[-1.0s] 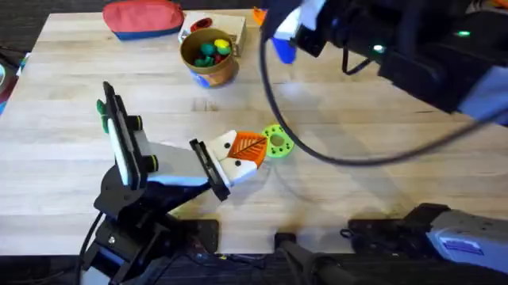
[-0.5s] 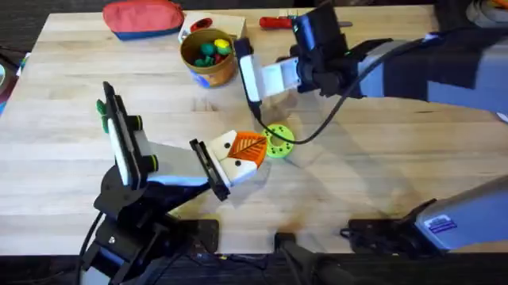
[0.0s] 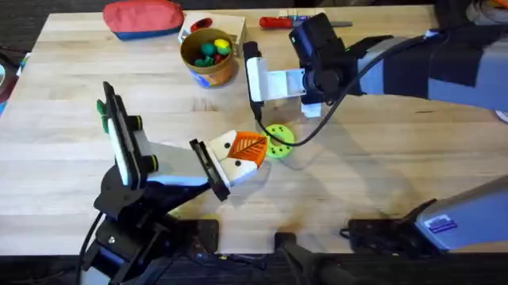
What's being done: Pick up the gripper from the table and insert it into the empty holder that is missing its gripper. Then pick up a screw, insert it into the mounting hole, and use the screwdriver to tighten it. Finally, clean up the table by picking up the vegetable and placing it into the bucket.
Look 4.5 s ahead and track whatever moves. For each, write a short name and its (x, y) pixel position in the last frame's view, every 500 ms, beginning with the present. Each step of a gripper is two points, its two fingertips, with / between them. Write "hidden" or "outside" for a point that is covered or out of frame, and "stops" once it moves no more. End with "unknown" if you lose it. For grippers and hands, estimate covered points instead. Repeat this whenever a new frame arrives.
green toy cucumber: (106, 116) hidden hidden (106, 116) hidden (106, 116) (106, 116) (132, 89) (165, 56) (198, 23)
left gripper: (266, 137)/(267, 140) (256, 125)/(273, 147) (232, 114)/(266, 145) (168, 105)/(219, 112) (143, 99)/(199, 97) (84, 121)/(135, 102) (86, 123)/(132, 103) (116, 96)/(152, 81) (152, 62)/(179, 54) (189, 27)/(206, 26)
right gripper: (308, 93)/(304, 55) (301, 88)/(319, 49) (295, 84)/(330, 45) (293, 83)/(330, 44) (291, 83)/(329, 44) (291, 83)/(329, 44) (291, 83)/(329, 44) (303, 78)/(346, 38) (318, 71)/(368, 31) (333, 65)/(389, 24)

